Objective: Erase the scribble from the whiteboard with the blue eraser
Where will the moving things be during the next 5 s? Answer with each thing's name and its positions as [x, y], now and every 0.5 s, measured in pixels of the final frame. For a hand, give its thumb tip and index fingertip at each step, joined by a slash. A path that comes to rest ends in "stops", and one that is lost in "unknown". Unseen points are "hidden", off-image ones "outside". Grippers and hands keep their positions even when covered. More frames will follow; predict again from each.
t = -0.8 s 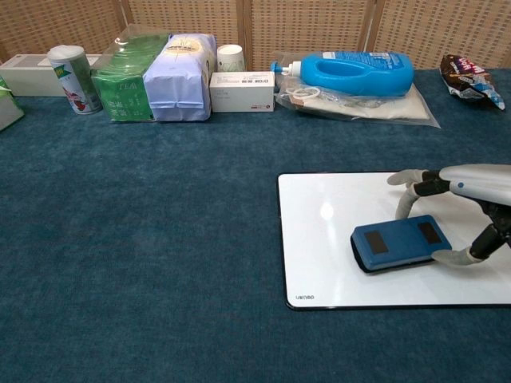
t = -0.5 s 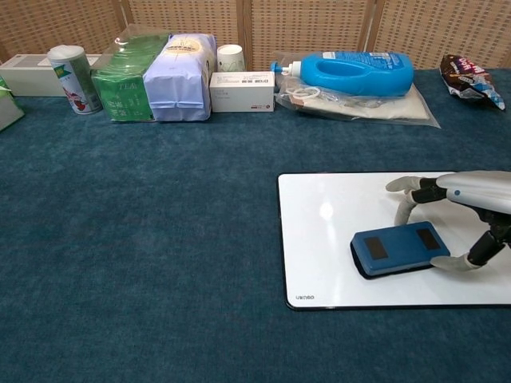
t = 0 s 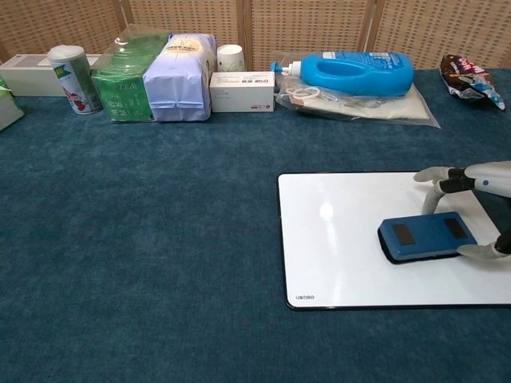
blue eraser: [427, 237] [419, 233] [411, 240] [429, 229] [440, 194] [438, 160] [452, 158] [470, 174] [472, 179] stops
robot hand: [458, 250]/[426, 215] [449, 245]/[417, 211] [442, 251]/[410, 217] [460, 241]/[427, 208] [470, 206]/[439, 174] [466, 172]/[438, 140] [477, 168]/[452, 139] [496, 154]/[463, 102] outside outside outside

